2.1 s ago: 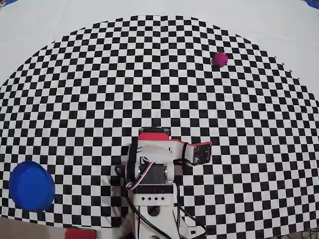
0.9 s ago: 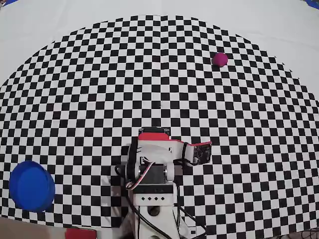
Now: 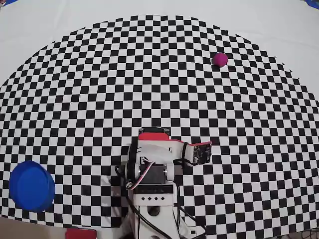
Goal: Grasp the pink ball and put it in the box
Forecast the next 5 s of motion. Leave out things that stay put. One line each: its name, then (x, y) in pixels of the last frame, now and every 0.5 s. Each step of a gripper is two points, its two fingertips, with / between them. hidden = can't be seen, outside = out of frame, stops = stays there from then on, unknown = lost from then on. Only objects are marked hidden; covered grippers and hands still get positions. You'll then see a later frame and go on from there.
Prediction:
gripper: (158, 119)/(158, 119) (158, 119)/(158, 119) (158, 119)/(158, 119) (158, 108)/(158, 108) (157, 71)/(157, 71) (160, 65)/(160, 65) (163, 65)/(163, 65) (163, 65)/(141, 65) (163, 66)/(134, 67) (164, 66)/(135, 66) (177, 67)/(148, 65)

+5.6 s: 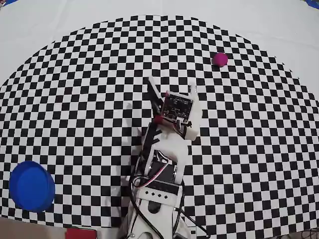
gripper: (194, 69)/(165, 63) (208, 73)/(180, 65) (217, 76)/(190, 67) (220, 77)/(192, 67) (219, 78)/(193, 68) (221, 78)/(195, 68) (225, 74)/(199, 64) (227, 69)/(202, 60) (229, 66)/(205, 57) (231, 61)/(207, 53) (232, 57)/(210, 49)

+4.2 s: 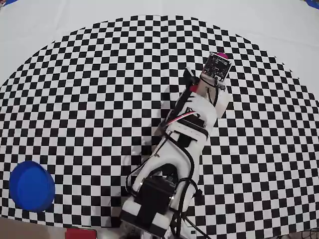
gripper: (230, 64)/(206, 55) (231, 60)/(208, 51) (233, 56)/(211, 48) (234, 53)/(213, 45) (235, 52)/(214, 44) (236, 50)/(216, 42) (238, 51)/(218, 43) (242, 51)/(222, 43) (243, 49)/(223, 41) stops

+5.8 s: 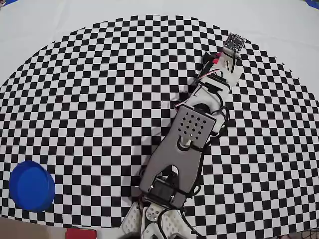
gripper: (243, 50)/(224, 42) (243, 49)/(224, 42) (243, 49)/(224, 41) (243, 48)/(229, 42) (244, 47)/(237, 45) (243, 48)/(237, 45) (243, 48)/(236, 46) (246, 41)/(239, 38) (247, 38)/(239, 35) stops

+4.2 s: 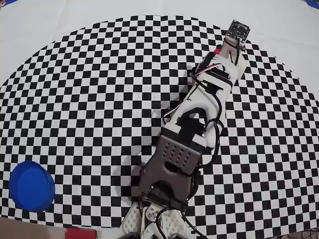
gripper: (247, 37)/(239, 33) (248, 36)/(240, 33) (249, 37)/(240, 33) (249, 39)/(240, 35) (248, 39)/(239, 35) (247, 42)/(237, 38) (240, 40)/(230, 36) (213, 34)/(203, 32) (180, 29)/(169, 29) (146, 31)/(136, 33) (105, 41)/(96, 45)

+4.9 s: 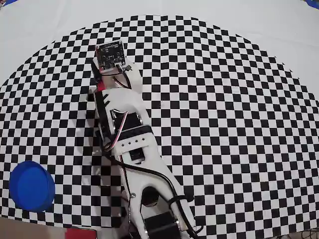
pink ball: hidden hidden (56, 94) (39, 111) (27, 127) (22, 142) (18, 156) (14, 171) (16, 174) hidden hidden
gripper: (113, 39)/(103, 42) (79, 53)/(70, 58) (55, 70)/(47, 77) (36, 89)/(29, 97) (22, 106)/(17, 114) (10, 126)/(7, 135) (6, 142)/(3, 151) (7, 155)/(5, 164) (9, 158)/(7, 167) (12, 161)/(11, 170) (16, 163)/(14, 172)

